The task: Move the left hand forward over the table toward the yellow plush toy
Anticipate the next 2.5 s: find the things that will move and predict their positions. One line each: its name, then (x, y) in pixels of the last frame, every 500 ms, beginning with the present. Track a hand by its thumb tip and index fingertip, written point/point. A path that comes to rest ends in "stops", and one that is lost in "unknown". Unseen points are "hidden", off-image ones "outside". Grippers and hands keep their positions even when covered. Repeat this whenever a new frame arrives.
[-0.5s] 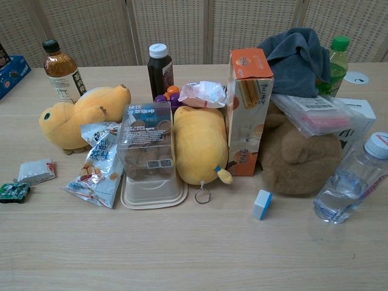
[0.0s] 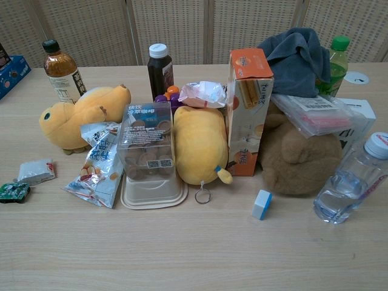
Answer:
left robot hand: outside outside (42, 89)/(13, 35) (66, 96)/(36, 51) (85, 89)/(53, 48) (91, 87)/(62, 50)

